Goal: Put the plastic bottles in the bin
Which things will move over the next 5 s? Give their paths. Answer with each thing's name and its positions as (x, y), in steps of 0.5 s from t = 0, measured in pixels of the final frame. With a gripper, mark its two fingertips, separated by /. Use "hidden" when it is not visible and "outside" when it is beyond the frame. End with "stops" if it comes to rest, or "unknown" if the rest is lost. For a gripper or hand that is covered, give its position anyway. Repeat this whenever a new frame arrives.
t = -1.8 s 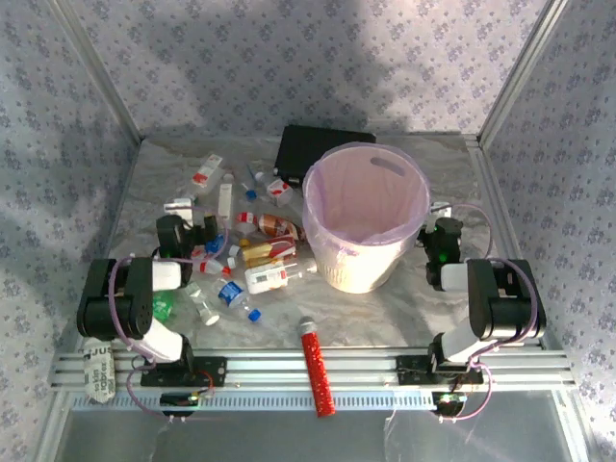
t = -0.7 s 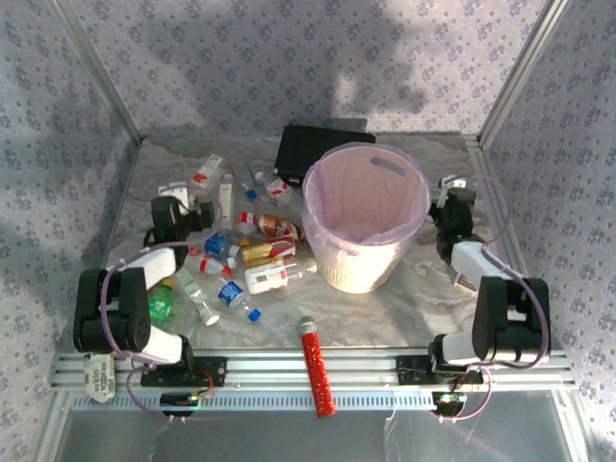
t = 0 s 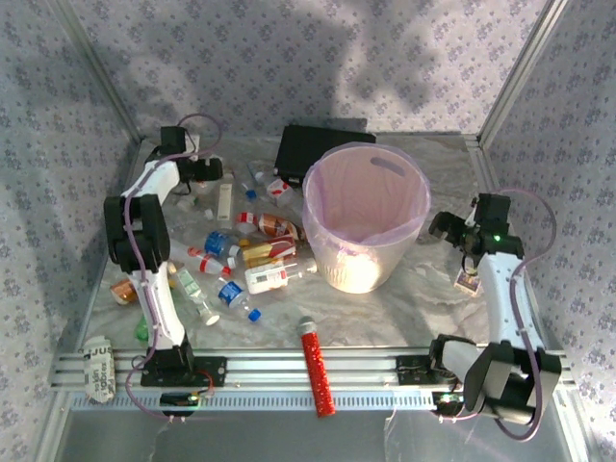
clear bottle with red and white label: (203, 177) (206, 179) (220, 161) (233, 143) (255, 149) (279, 161) (310, 127) (361, 132) (378, 194) (372, 223) (360, 230)
robot's left gripper: (187, 173)/(216, 171) (196, 180)/(218, 179) (195, 176)/(213, 175) (198, 137)/(219, 138) (253, 162)/(271, 170) (263, 165)/(281, 174) (245, 165)/(275, 179) (203, 211)/(236, 206) (209, 223)/(238, 218) (210, 215)/(235, 212) (214, 211)/(235, 208)
robot's right gripper: (439, 226)/(471, 242) (441, 207)/(473, 223) (449, 189)/(481, 203) (385, 162)/(413, 163) (286, 152)/(318, 147) (282, 141)/(299, 140) (300, 104)/(317, 103) (388, 97)/(406, 98) (378, 177)/(397, 174) (366, 207)/(395, 201) (373, 204)/(406, 197)

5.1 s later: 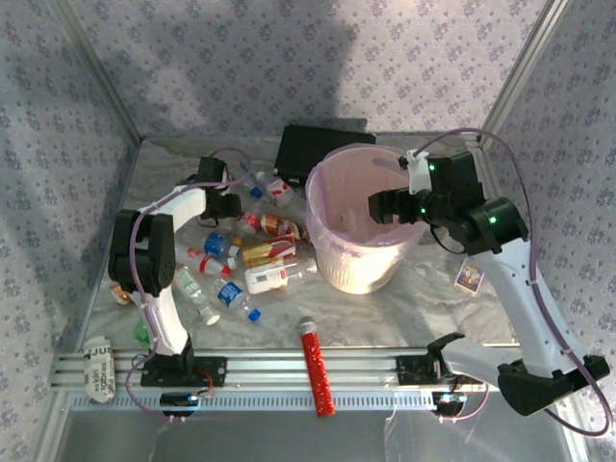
square clear bottle with pale label: (227, 200) (244, 189) (260, 179) (271, 165) (278, 149) (335, 142) (378, 177) (375, 215) (370, 225) stops
robot's left gripper: (215, 212)/(234, 210) (213, 194)/(229, 192) (241, 177)/(255, 180) (265, 184)/(277, 190) (260, 178)/(286, 189) (233, 185)/(263, 185) (203, 218)/(233, 208) (177, 253)/(206, 238) (173, 292)/(203, 272) (186, 313)/(209, 294) (193, 305)/(208, 291)
robot's right gripper: (373, 202)/(406, 195) (361, 195)/(393, 187) (302, 166)/(332, 155) (270, 158)/(294, 153) (276, 149)/(294, 147) (333, 111)/(352, 108) (388, 161)/(409, 159) (369, 205)/(397, 199) (369, 196)/(402, 190) (374, 192)/(407, 187) (378, 191)/(411, 185)

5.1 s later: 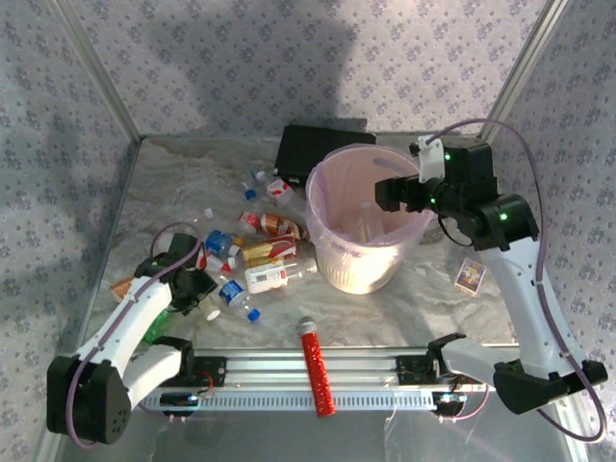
clear bottle with green and white label: (196, 291) (226, 214) (274, 189) (275, 188) (310, 146) (376, 178) (373, 211) (360, 230) stops
bottle with white and orange label: (278, 275) (278, 275) (278, 275) (278, 275) (278, 275) (278, 275) (278, 275) (279, 275) (280, 274) (281, 270) (273, 242)
robot's left gripper: (193, 303)/(208, 289) (216, 226)/(229, 216) (267, 201)/(278, 200) (268, 201)/(280, 201) (245, 211)/(271, 210) (248, 243)/(271, 247) (257, 261)/(280, 270) (252, 271)/(281, 284) (250, 273)/(279, 289) (253, 281)/(275, 294) (240, 255)/(263, 265)
robot's right gripper: (379, 187)/(413, 181) (329, 170)/(359, 157) (267, 166)/(296, 158) (266, 164)/(284, 161) (303, 125)/(321, 122) (389, 145)/(409, 144) (356, 199)/(375, 195) (354, 205)/(384, 200) (369, 191)/(402, 187) (377, 189)/(410, 185) (372, 184)/(404, 181)

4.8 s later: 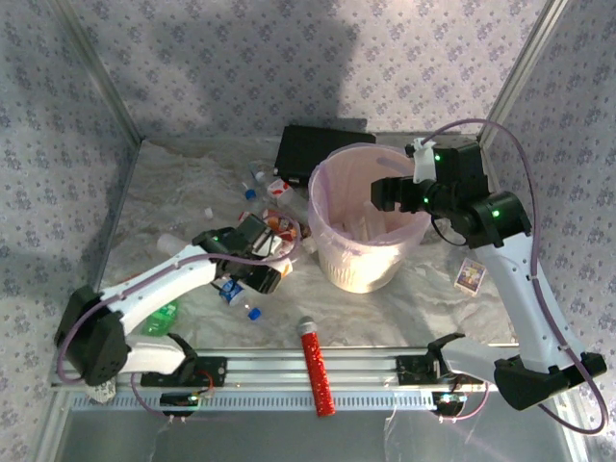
bottle with white and orange label: (280, 264) (262, 209) (264, 178) (271, 168) (315, 142) (369, 151) (374, 197) (359, 224) (354, 228) stops
bottle with blue label and blue cap: (235, 295) (235, 295) (235, 295) (235, 295) (235, 295) (235, 295) (235, 295) (235, 295) (238, 276) (244, 243) (249, 210)
robot's left gripper: (251, 270)/(271, 282) (222, 231)/(247, 233) (253, 204)/(272, 205) (259, 200)/(277, 201) (248, 210)/(278, 210) (225, 256)/(259, 248) (215, 296)/(245, 281) (220, 312)/(247, 293) (227, 311)/(250, 293) (234, 301)/(248, 291) (243, 237)/(258, 232)
robot's right gripper: (376, 189)/(408, 185) (335, 168)/(364, 161) (270, 161)/(297, 152) (264, 160)/(280, 155) (300, 128)/(318, 123) (390, 126)/(411, 123) (361, 200)/(381, 195) (353, 221)/(379, 216) (362, 197)/(394, 191) (354, 186)/(384, 178) (297, 179)/(322, 166)

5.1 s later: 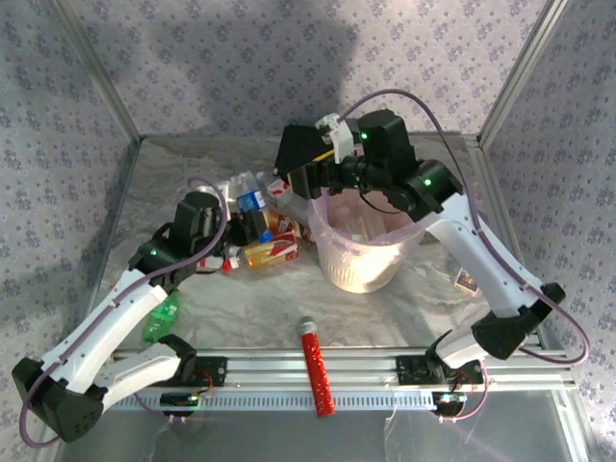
bottle with blue label and blue cap: (250, 203) (277, 185) (291, 165) (358, 158) (371, 201) (367, 223) (376, 224) stops
robot's left gripper: (249, 222)/(264, 219) (276, 196)/(288, 199) (274, 193)/(296, 200) (252, 219)/(284, 224) (257, 236)/(286, 249) (258, 247)/(286, 260) (263, 249)/(290, 262) (257, 246)/(284, 260) (252, 252)/(279, 265) (256, 265)/(278, 275) (251, 258)/(270, 263)
robot's right gripper: (290, 178)/(314, 165) (269, 180)/(290, 172) (278, 165)/(292, 161) (348, 143)/(367, 138) (359, 195)/(377, 191) (350, 209)/(379, 203) (368, 195)/(398, 190) (367, 195)/(397, 190) (369, 195)/(399, 190) (369, 195)/(399, 190) (365, 185)/(394, 179)

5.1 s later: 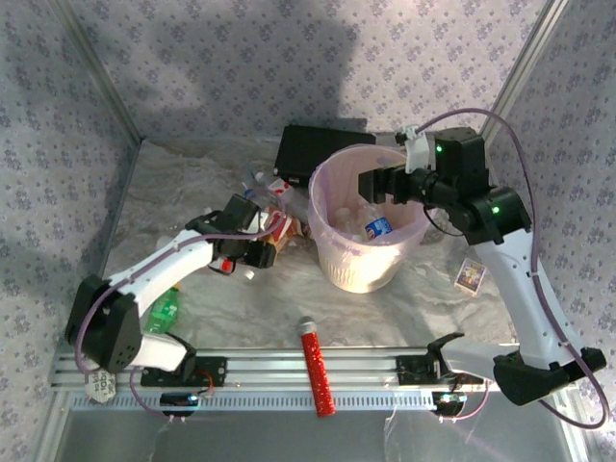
bottle with blue label and blue cap: (376, 224) (376, 224) (376, 224) (376, 224) (376, 224) (382, 223) (391, 222) stops
bottle with gold and red label: (270, 239) (250, 209) (254, 201) (265, 184) (324, 147) (373, 166) (368, 209) (364, 213) (360, 217) stops
green bottle with yellow cap: (164, 313) (164, 313) (164, 313) (164, 313) (164, 313) (164, 313) (165, 313) (168, 314) (172, 315) (182, 326) (186, 325)
robot's left gripper: (250, 254)/(269, 258) (237, 226)/(256, 227) (250, 212)/(265, 213) (245, 211)/(272, 213) (185, 255)/(220, 240) (154, 302)/(184, 276) (151, 324)/(174, 292) (168, 315)/(190, 285) (190, 277)/(215, 250) (184, 309)/(188, 273) (194, 299)/(200, 264)
robot's right gripper: (359, 179)/(386, 172) (295, 169)/(323, 152) (245, 174)/(271, 160) (247, 170)/(264, 162) (329, 108)/(351, 102) (369, 156)/(391, 153) (356, 183)/(385, 180) (358, 178)/(386, 174) stops

